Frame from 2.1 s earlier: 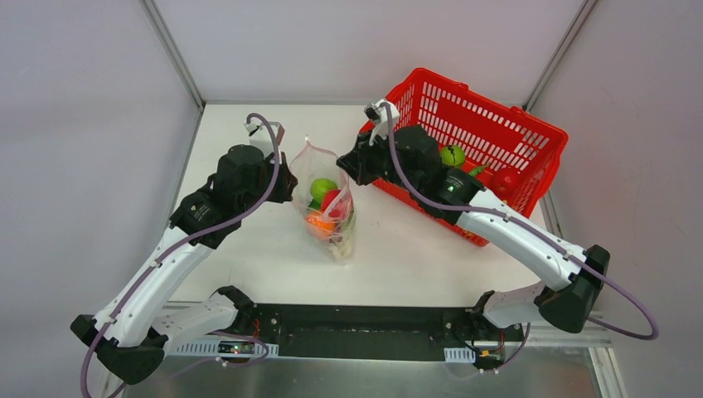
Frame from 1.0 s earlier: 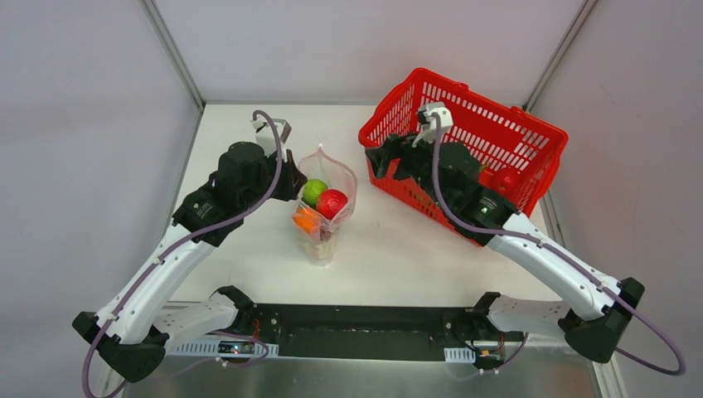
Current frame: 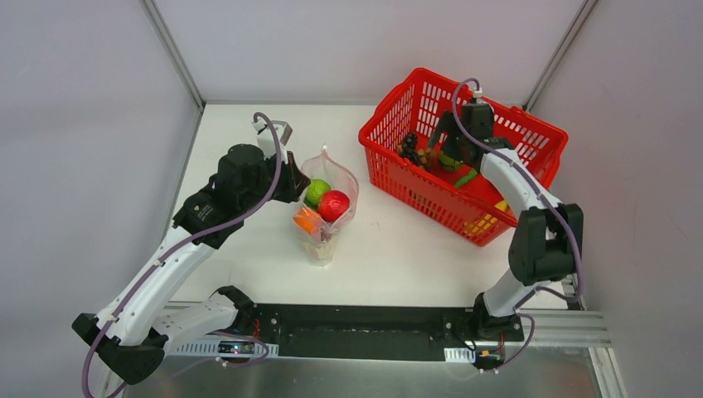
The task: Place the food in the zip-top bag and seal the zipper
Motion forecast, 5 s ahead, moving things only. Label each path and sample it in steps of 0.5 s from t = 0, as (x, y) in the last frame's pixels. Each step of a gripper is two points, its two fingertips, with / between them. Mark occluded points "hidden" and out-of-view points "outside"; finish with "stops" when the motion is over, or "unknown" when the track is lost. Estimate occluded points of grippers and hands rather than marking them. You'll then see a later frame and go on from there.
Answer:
brown longan bunch: (425, 158) (425, 158) (425, 158) (432, 151) (443, 131) (437, 111) (369, 134) (327, 159) (325, 181) (329, 189) (323, 198)
small striped green watermelon: (451, 157) (457, 159) (463, 161) stops
robot's right gripper: (430, 143)/(456, 155) (419, 150)/(443, 158) (423, 161)/(432, 164) (432, 151)/(434, 152) (449, 123)/(451, 124) (440, 105)/(443, 105) (369, 128)/(370, 127) (320, 157)/(321, 156) (323, 178)/(324, 176) (330, 190)/(330, 185) (320, 203)/(323, 183)

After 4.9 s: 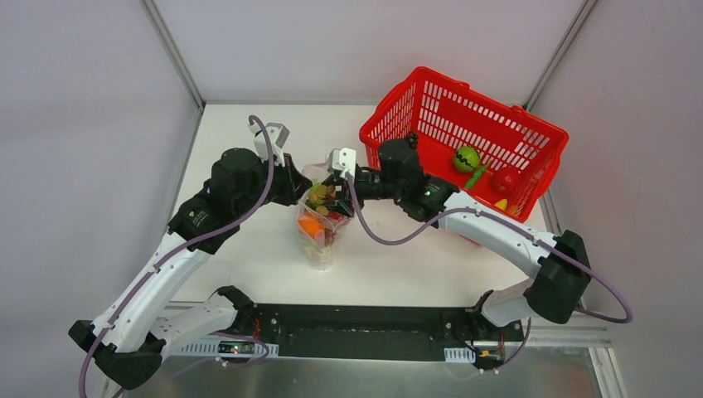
robot's right gripper: (320, 205)/(322, 185) (329, 195)/(334, 178) (322, 201)/(325, 196) (321, 188)/(327, 182) (328, 195)/(335, 181) (312, 190)/(315, 186) (315, 189)/(324, 180) (352, 148)/(371, 136) (420, 115)/(444, 120) (402, 142)/(424, 150) (405, 154)/(414, 157)

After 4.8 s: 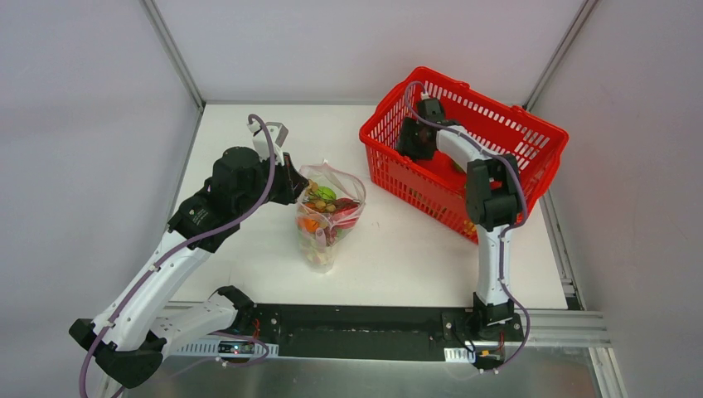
dark grape bunch: (410, 147) (414, 148) (431, 129) (430, 105) (363, 152) (345, 176) (334, 182) (330, 185) (334, 192) (337, 194) (340, 192)
robot's right gripper: (399, 151)/(416, 156) (413, 157)/(416, 158) (434, 131)/(436, 132) (430, 110)/(432, 111) (370, 157)/(372, 156) (352, 182)/(354, 181) (335, 175)/(337, 174) (329, 190)/(338, 184) (340, 179)/(360, 164) (355, 180)/(364, 176) (357, 176)/(357, 176)

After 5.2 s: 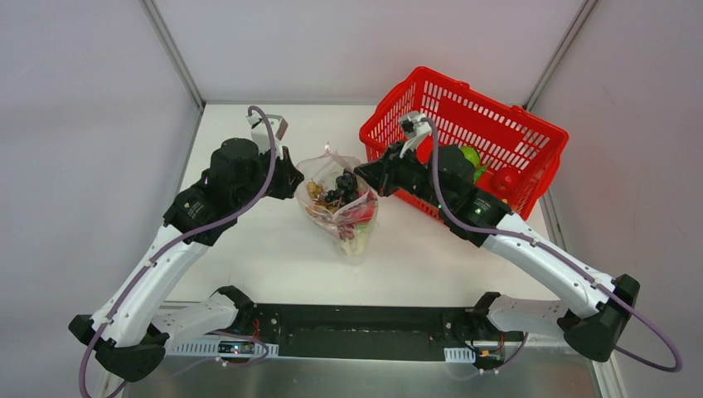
clear zip-top bag: (341, 201) (329, 202) (326, 209) (327, 218) (330, 222) (334, 231) (324, 252) (320, 223) (316, 221) stops
brown longan bunch: (321, 196) (312, 200) (310, 202) (314, 206) (319, 210) (324, 221) (311, 238) (307, 219) stops
dark grape bunch: (343, 189) (331, 193) (332, 199) (337, 208) (342, 213) (347, 229) (333, 266) (323, 236) (321, 235) stops
red apple: (361, 210) (346, 208) (343, 218) (344, 229) (347, 233) (350, 246) (331, 283) (330, 248) (327, 246) (323, 249) (322, 250)
green apple: hidden (323, 188) (322, 196) (326, 202) (331, 204) (341, 215) (351, 248) (326, 206) stops
orange fruit: hidden (308, 219) (304, 223) (305, 228) (309, 231) (321, 231) (331, 245) (313, 210) stops
robot's left gripper: (302, 173)/(303, 174) (308, 178)/(308, 178) (302, 178)/(302, 179) (310, 178)/(310, 178) (313, 180)/(314, 180) (329, 199)/(329, 199) (330, 207)/(330, 207) (316, 190)/(317, 190) stops
robot's right gripper: (355, 168)/(355, 168) (352, 169)/(352, 169) (349, 175)/(350, 175) (342, 182)/(356, 177) (343, 175)/(359, 168) (374, 183)/(386, 173) (382, 218)/(389, 192) (407, 120)/(430, 120) (420, 147)/(435, 152) (435, 142)/(456, 148) (465, 128)/(487, 141)

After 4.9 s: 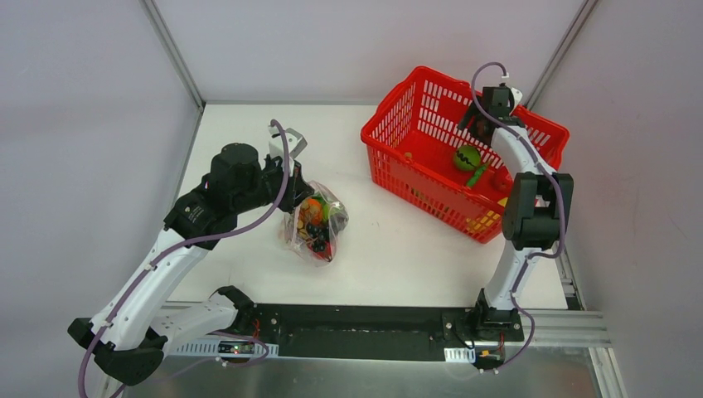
dark grape bunch: (316, 237) (317, 238) (317, 239) (319, 239) (320, 239) (320, 237) (323, 233) (326, 225) (325, 217) hidden hidden
small striped green watermelon: (467, 158) (468, 155) (465, 155) (459, 158) (459, 148) (440, 146) (383, 180) (334, 208) (335, 210) (336, 220) (331, 224)
red apple: (322, 250) (323, 250) (323, 251) (324, 250) (324, 250) (325, 249) (328, 242) (332, 232) (330, 229) (326, 232) (324, 234)
robot's left gripper: (314, 188)/(315, 188) (317, 189)/(317, 189) (318, 188)/(318, 189) (318, 188)/(319, 189) (319, 189)/(319, 189) (320, 188)/(320, 188) (319, 183)/(319, 183) (316, 173)/(316, 173) stops
robot's right gripper: (466, 128)/(489, 140) (469, 127)/(489, 139) (464, 138)/(482, 150) (457, 142)/(473, 152) (456, 122)/(472, 132) (450, 114)/(466, 121) (357, 177)/(366, 165) (308, 201)/(321, 185) (305, 196)/(327, 175) (339, 171)/(357, 161) (347, 206)/(359, 202)

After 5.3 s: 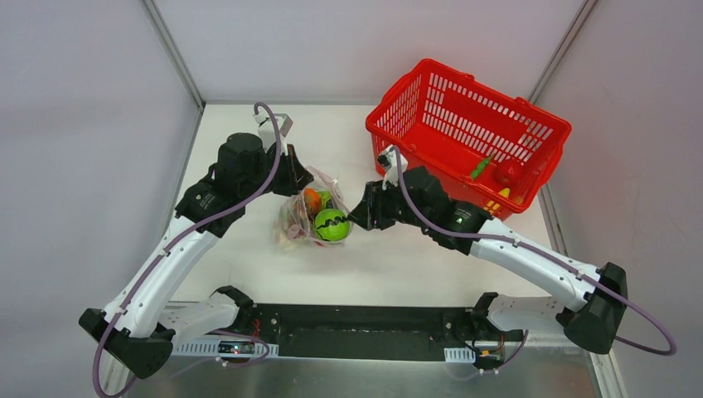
clear zip-top bag: (313, 210) (325, 212) (336, 214) (334, 211) (329, 201) (339, 207) (346, 206) (343, 209) (344, 215) (346, 222) (348, 223)
brown longan bunch: hidden hidden (316, 218) (316, 215) (313, 209) (325, 216) hidden (327, 214) (327, 219) (329, 226) (332, 228)
dark grape bunch: hidden hidden (334, 219) (336, 202) (330, 197) (338, 200) (344, 200) (342, 205) (341, 214) (346, 218) (350, 215)
small striped green watermelon: (332, 224) (335, 209) (338, 194) (336, 178) (331, 173) (338, 177) (343, 176) (345, 179) (353, 184) (359, 192) (361, 192)
red apple: (324, 234) (342, 230) (357, 226) (352, 218) (346, 209) (356, 214) (362, 204) (360, 216) (362, 231) stops
orange fruit: (312, 201) (314, 205) (316, 209) hidden (309, 189) hidden (323, 212) (326, 207) (332, 205) (337, 208) (338, 208)
robot's left gripper: (313, 174)/(313, 175) (313, 177)/(313, 177) (308, 183)/(308, 183) (311, 177)/(311, 177) (312, 169)/(312, 169) (334, 174)/(335, 175) (346, 178)/(347, 179) (334, 176)/(334, 177) (339, 180)/(339, 181) (350, 191)/(350, 191) (346, 191)/(346, 191)
robot's right gripper: (349, 216)/(359, 213) (356, 212)/(356, 212) (361, 173)/(361, 173) (360, 170)/(360, 170) (351, 172)/(351, 172) (346, 173)/(346, 173) (340, 166)/(340, 166) (350, 177)/(350, 177) (345, 194)/(345, 194) (354, 200)/(356, 199) (378, 176)/(392, 166)

